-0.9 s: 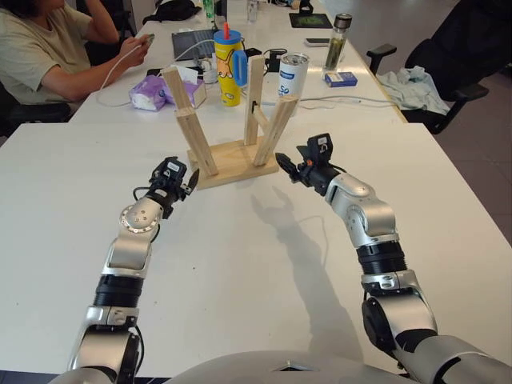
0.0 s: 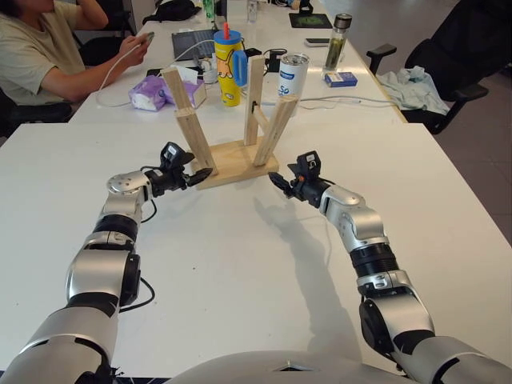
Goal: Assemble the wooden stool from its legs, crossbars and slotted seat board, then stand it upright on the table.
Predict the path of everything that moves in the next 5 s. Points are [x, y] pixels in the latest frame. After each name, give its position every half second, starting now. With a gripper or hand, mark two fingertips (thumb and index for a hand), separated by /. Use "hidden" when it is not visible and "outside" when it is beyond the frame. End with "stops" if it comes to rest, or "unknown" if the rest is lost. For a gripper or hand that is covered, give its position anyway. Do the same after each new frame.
wooden stool: [232, 132] [236, 136] [242, 150] [254, 178] [256, 183] [255, 184] [254, 184] [267, 158] [266, 150] [246, 168] [248, 168]
smartphone with white cable: [147, 39] [145, 33] [143, 30] stops
left gripper: [213, 170]/[195, 155] [218, 171]/[207, 161] [221, 188]/[214, 179] [220, 229]/[216, 215] [217, 237]/[206, 223] [212, 236]/[193, 224] [208, 235]/[181, 225] [203, 201]/[175, 187] [210, 192]/[183, 174] [232, 222]/[212, 198] [246, 230]/[226, 208]
right gripper: [269, 173]/[288, 164] [292, 172]/[311, 165] [311, 178]/[331, 172] [324, 194]/[344, 187] [321, 202]/[341, 194] [315, 209]/[333, 199] [308, 215]/[326, 205] [314, 213]/[329, 203] [313, 202]/[327, 192] [300, 176]/[320, 167] [317, 193]/[337, 187]
human hand on the left: [145, 36]/[150, 40] [140, 31]/[146, 37] [136, 29]/[144, 35] [135, 31]/[146, 36] [135, 30]/[146, 36] [135, 28]/[146, 35] stops

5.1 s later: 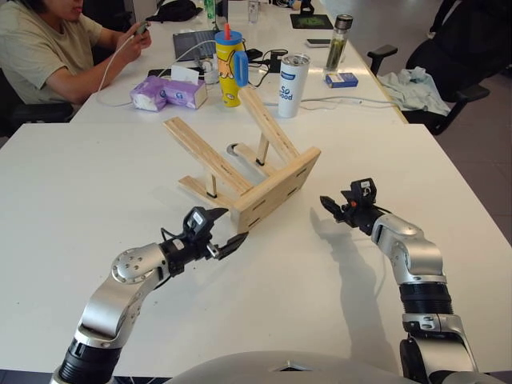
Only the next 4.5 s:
wooden stool: [248, 168] [259, 156] [270, 143] [223, 122] [205, 123] [201, 114] [196, 104] [191, 102] stops
smartphone with white cable: [142, 29] [142, 29] [142, 29] [143, 30] [139, 29] [138, 29] [142, 30] [153, 38] [147, 47] [142, 55]
left gripper: [249, 232]/[229, 210] [246, 187]/[231, 175] [244, 143]/[232, 141] [169, 96]/[165, 102] [127, 115]/[130, 127] [159, 151]/[150, 149] [180, 175]/[159, 161] [116, 149]/[97, 141] [122, 139]/[100, 133] [127, 130]/[104, 124]
right gripper: [320, 196]/[341, 191] [324, 197]/[344, 194] [327, 199]/[348, 198] [327, 194]/[347, 197] [324, 192]/[345, 196] [321, 191]/[341, 194] [314, 190]/[334, 192] [299, 190]/[318, 189] [294, 190]/[313, 188] [289, 190]/[308, 187]
human hand on the left: [137, 25]/[147, 33] [137, 25]/[147, 33] [137, 25]/[147, 33] [138, 26]/[148, 34] [135, 25]/[145, 33] [134, 25]/[144, 33] [138, 27]/[148, 34] [151, 40]/[159, 44] [145, 61]/[153, 65] [139, 83]/[148, 86]
human hand on the right: [139, 28]/[147, 26] [139, 28]/[147, 26] [139, 28]/[147, 26] [140, 29]/[148, 28] [137, 28]/[145, 27] [136, 28]/[144, 26] [140, 29]/[148, 27] [154, 33]/[163, 31] [161, 35]/[172, 31] [169, 37]/[182, 32]

